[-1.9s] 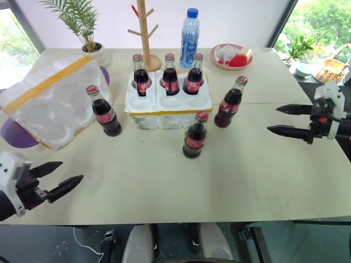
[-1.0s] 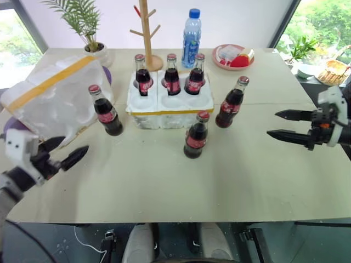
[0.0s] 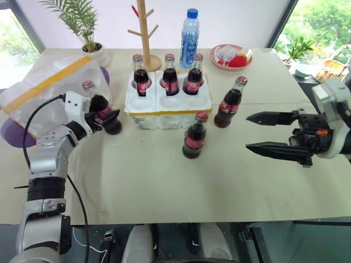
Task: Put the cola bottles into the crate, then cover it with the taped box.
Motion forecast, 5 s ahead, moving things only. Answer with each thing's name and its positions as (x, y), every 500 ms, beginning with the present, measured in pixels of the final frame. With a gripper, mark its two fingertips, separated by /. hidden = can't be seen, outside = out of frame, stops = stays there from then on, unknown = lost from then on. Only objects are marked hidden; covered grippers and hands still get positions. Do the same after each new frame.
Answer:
glass cola bottle: (103, 108) (98, 108) (128, 94) (145, 91) (142, 95) stops
glass cola bottle: (196, 136) (196, 136) (196, 136) (196, 136) (196, 136) (196, 136) (203, 125) (179, 68) (176, 78) (173, 88) (171, 94)
left gripper: (99, 107)/(120, 110) (105, 106)/(118, 115) (134, 96)/(146, 104) (149, 86)/(163, 98) (133, 102)/(138, 126) (139, 109)/(144, 135) (138, 105)/(146, 129) (129, 93)/(140, 116) (134, 92)/(145, 115) (139, 91)/(150, 114) (147, 88)/(157, 111)
right gripper: (246, 118)/(245, 146) (250, 117)/(248, 141) (247, 119)/(242, 142) (243, 120)/(235, 141) (224, 127)/(215, 148) (199, 128)/(189, 146) (190, 124)/(181, 138) (169, 70)/(160, 78) (196, 86)/(182, 93) (223, 101)/(204, 107) (249, 107)/(226, 110)

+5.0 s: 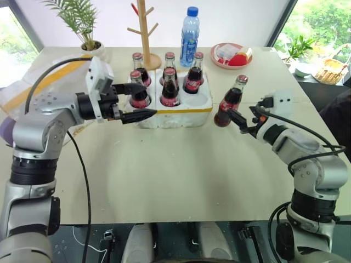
glass cola bottle: (231, 103) (231, 103) (243, 85) (215, 62) (201, 83) (196, 93) (197, 93) (197, 93) (197, 93) (197, 93) hidden
white foam box with yellow tape: (56, 102) (56, 102) (56, 102) (56, 102) (56, 102) (56, 102) (56, 102) (56, 101) (55, 68) (78, 28) (120, 49)
left gripper: (147, 88)/(157, 111) (145, 85)/(156, 108) (143, 87)/(154, 111) (140, 88)/(151, 112) (124, 91)/(137, 114) (51, 101)/(69, 125) (3, 112)/(20, 137) (15, 124)/(24, 140) (29, 104)/(33, 113) (44, 60)/(47, 70) (73, 65)/(77, 83)
right gripper: (249, 107)/(226, 110) (234, 100)/(216, 106) (242, 82)/(226, 89) (209, 63)/(194, 70) (199, 76)/(185, 85) (217, 73)/(204, 89) (222, 71)/(212, 93) (218, 78)/(211, 105) (231, 75)/(222, 101) (240, 79)/(230, 101) (241, 84)/(231, 105)

